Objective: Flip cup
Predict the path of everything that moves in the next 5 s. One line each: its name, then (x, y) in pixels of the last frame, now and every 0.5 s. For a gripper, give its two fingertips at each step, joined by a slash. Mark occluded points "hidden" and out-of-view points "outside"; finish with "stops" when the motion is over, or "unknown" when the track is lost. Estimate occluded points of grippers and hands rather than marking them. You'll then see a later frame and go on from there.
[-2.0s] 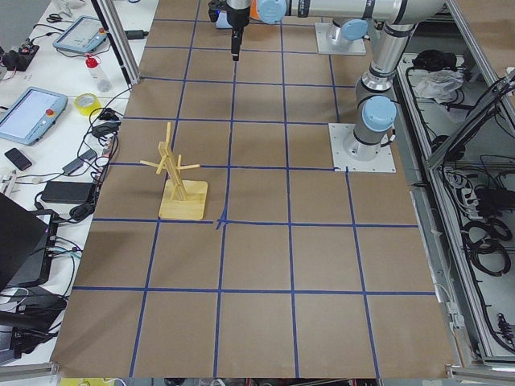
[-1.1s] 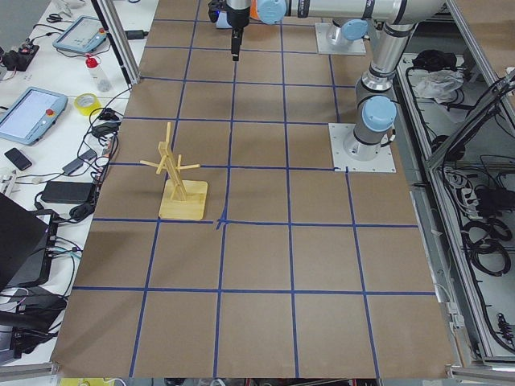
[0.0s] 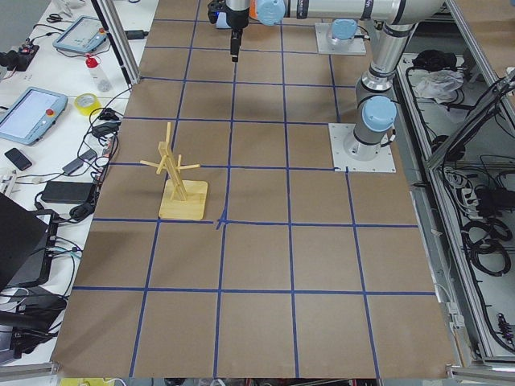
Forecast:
robot's right gripper: outside outside (219, 13)/(220, 3) (222, 20)/(223, 11) (223, 25)/(224, 16) (222, 28)/(224, 19) (220, 31)/(221, 21) (220, 30)/(222, 20) (219, 30)/(224, 21) stops

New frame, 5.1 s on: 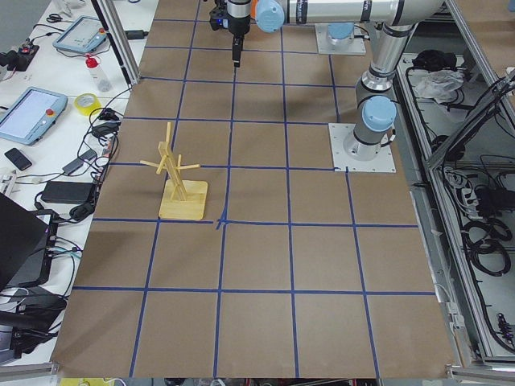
light blue cup: (224, 19) (224, 15) (224, 11) (225, 20) (226, 31) (227, 43) (227, 48) (227, 51) (228, 57) (229, 65) (229, 73)
robot's right gripper: (223, 32)/(227, 24) (226, 29)/(228, 26) (226, 25)/(227, 23) (226, 33)/(227, 31) (230, 46)/(229, 44) (235, 56)/(233, 54) (235, 58)/(232, 57) (235, 62)/(232, 60) (234, 65)/(230, 64) (235, 77)/(231, 77) (233, 80)/(229, 79)

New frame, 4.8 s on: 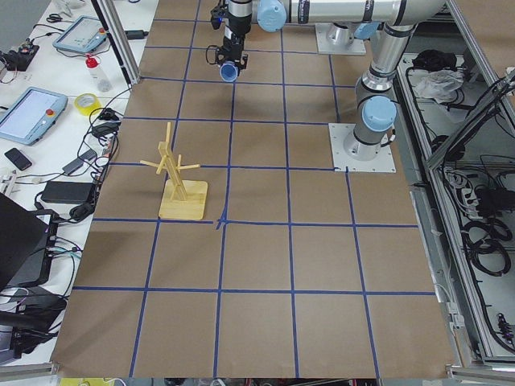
light blue cup: (229, 70) (228, 76) (227, 83) (226, 88) stops
robot's left gripper: (238, 67)/(241, 52) (238, 67)/(241, 52) (238, 67)/(241, 52) (238, 67)/(241, 52) (238, 67)/(241, 52) (238, 67)/(241, 52) (238, 67)/(241, 53) (238, 68)/(241, 54) (238, 69)/(241, 54) (231, 76)/(235, 61) (224, 83)/(231, 66)
robot's right gripper: (234, 79)/(230, 78) (232, 83)/(228, 82) (229, 88)/(225, 87) (235, 91)/(222, 89) (236, 91)/(221, 89) (234, 83)/(219, 80) (232, 55)/(219, 52) (231, 18)/(219, 11) outside outside outside

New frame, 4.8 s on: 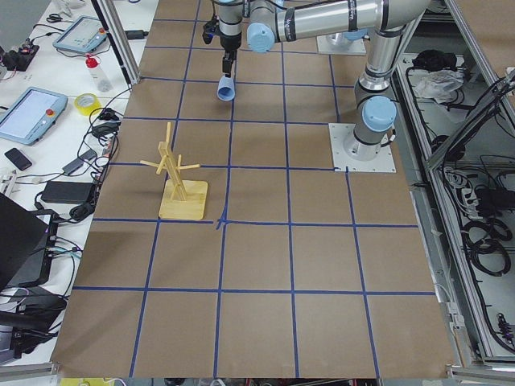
light blue cup: (226, 88) (226, 88) (226, 88) (226, 88) (226, 87) (226, 86) (223, 82) (217, 79) (204, 99) (195, 116) (196, 121)
robot's left gripper: (227, 79)/(232, 63) (223, 87)/(230, 69) (222, 96)/(229, 78) (223, 97)/(228, 78) (226, 92)/(229, 76) (227, 85)/(228, 78) (225, 74)/(225, 72) (216, 77)/(216, 76) (199, 92)/(199, 91) (199, 112)/(199, 110) (200, 120)/(200, 118)

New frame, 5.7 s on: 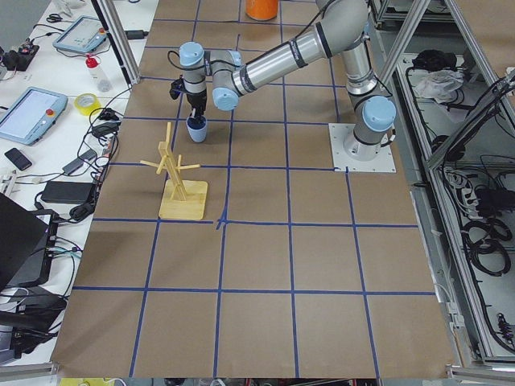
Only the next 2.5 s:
robot's left gripper: (200, 124)/(201, 122) (200, 125)/(201, 122) (191, 119)/(196, 110) (200, 85)/(206, 74) (232, 58)/(235, 43) (232, 59)/(232, 42)

